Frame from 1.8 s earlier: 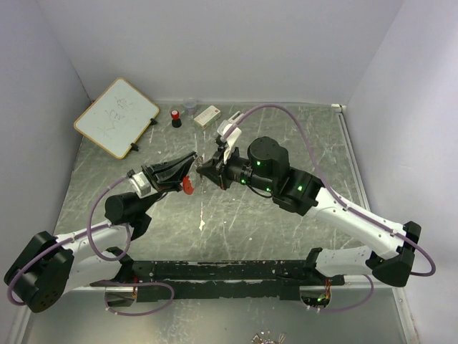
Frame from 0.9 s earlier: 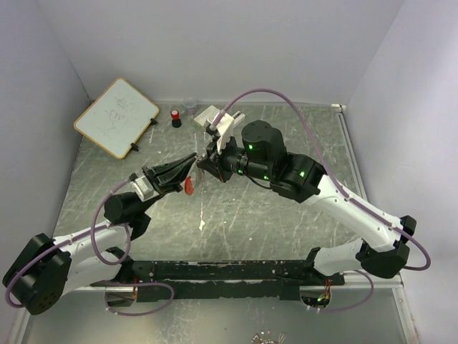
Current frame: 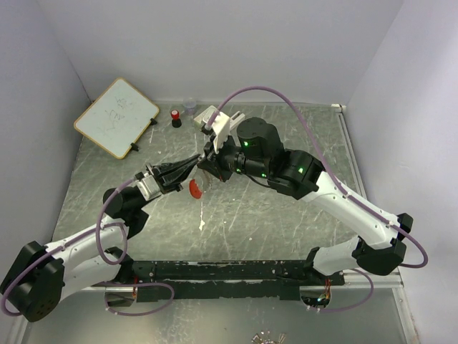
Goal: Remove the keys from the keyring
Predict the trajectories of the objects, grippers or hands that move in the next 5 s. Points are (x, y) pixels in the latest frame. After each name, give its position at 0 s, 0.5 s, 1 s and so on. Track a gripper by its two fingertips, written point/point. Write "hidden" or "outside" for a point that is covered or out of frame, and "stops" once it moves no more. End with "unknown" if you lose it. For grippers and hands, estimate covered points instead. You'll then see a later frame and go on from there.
metal keyring plate with red grip: (200, 183) (198, 183) (198, 176) (202, 179) (210, 183) (213, 189) (215, 192) (213, 193) (217, 196) (218, 197) (219, 193)
robot's left gripper: (201, 157)/(201, 157) (203, 162)/(203, 162) (192, 156)/(205, 188) (184, 151)/(191, 162) (194, 138)/(200, 147) (205, 148)/(209, 159) (213, 159)/(214, 169) (215, 161)/(216, 170) (217, 163)/(217, 172) (218, 167)/(217, 177) (218, 167)/(218, 176)
robot's right gripper: (198, 164)/(198, 163) (201, 165)/(202, 164) (202, 151)/(203, 150) (205, 155)/(206, 154) (207, 163)/(207, 162) (214, 169)/(214, 168) (215, 169)/(215, 167) stops

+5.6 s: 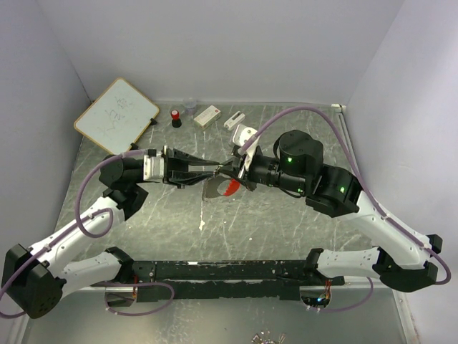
metal keyring plate with red grip: (220, 187) (220, 181) (223, 175) (220, 168) (216, 166) (213, 166) (214, 168) (213, 165) (212, 168) (213, 173) (210, 178)
robot's left gripper: (219, 164)/(219, 172) (222, 167)/(222, 167) (224, 158)/(224, 158) (222, 141)/(222, 141) (218, 138)/(218, 138) (216, 139)/(216, 139) (219, 143)/(219, 143) (215, 138)/(215, 138) (209, 135)/(209, 135) (212, 156)/(212, 156) (212, 161)/(212, 161)
robot's right gripper: (218, 167)/(218, 166) (222, 164)/(222, 163) (223, 155)/(223, 154) (220, 151)/(221, 150) (217, 149)/(217, 148) (212, 150)/(212, 149) (210, 158)/(211, 157) (210, 171)/(210, 170) (221, 158)/(222, 157) (258, 132)/(259, 131) (269, 147)/(270, 147)

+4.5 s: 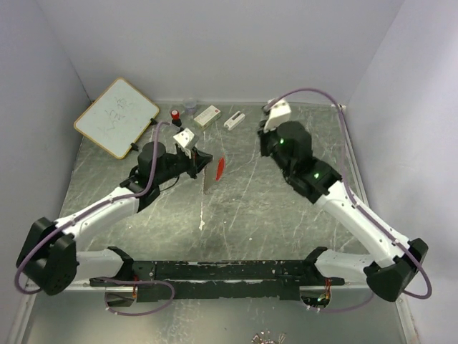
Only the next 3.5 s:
small key with green tag: hidden hidden (260, 155) (254, 163) (253, 171) stops
robot's left gripper: (212, 156)/(212, 156) (212, 161)/(212, 161) (211, 156)/(211, 156) (201, 153)/(208, 157) (188, 154)/(204, 163) (183, 157)/(200, 166) (178, 159)/(195, 168) (162, 163)/(182, 169)
robot's right gripper: (259, 131)/(260, 131) (269, 147)/(269, 147) (257, 149)/(257, 149) (247, 158)/(248, 158) (250, 167)/(251, 167) (247, 171)/(256, 171) (252, 162)/(264, 162) (279, 160)/(293, 164)

